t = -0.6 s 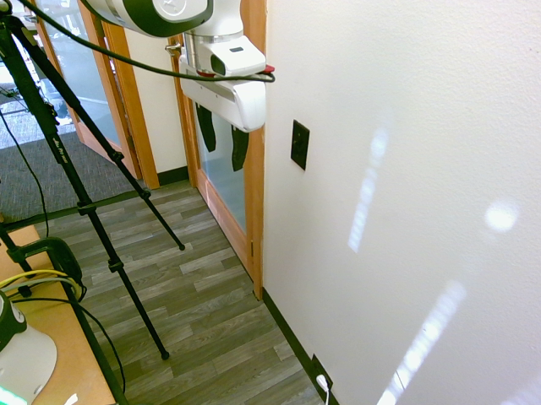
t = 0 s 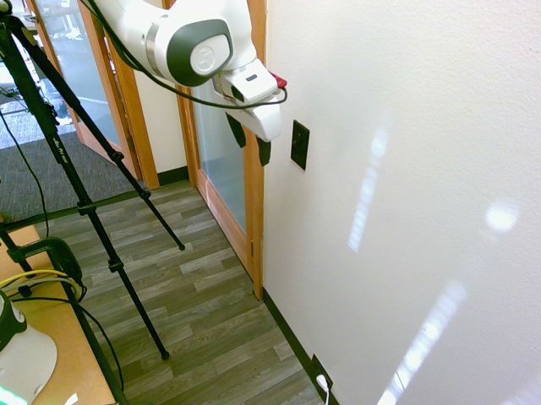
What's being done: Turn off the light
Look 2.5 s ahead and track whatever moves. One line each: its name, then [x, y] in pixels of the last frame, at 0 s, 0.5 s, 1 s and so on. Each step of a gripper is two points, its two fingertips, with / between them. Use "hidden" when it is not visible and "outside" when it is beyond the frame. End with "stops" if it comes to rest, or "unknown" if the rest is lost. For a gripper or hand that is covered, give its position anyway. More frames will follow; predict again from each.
gripper: [262, 162]/[242, 146] [300, 151]/[282, 136] [296, 146]/[278, 131] [294, 145]/[282, 135] [294, 142]/[289, 139] [292, 141]/[291, 140]

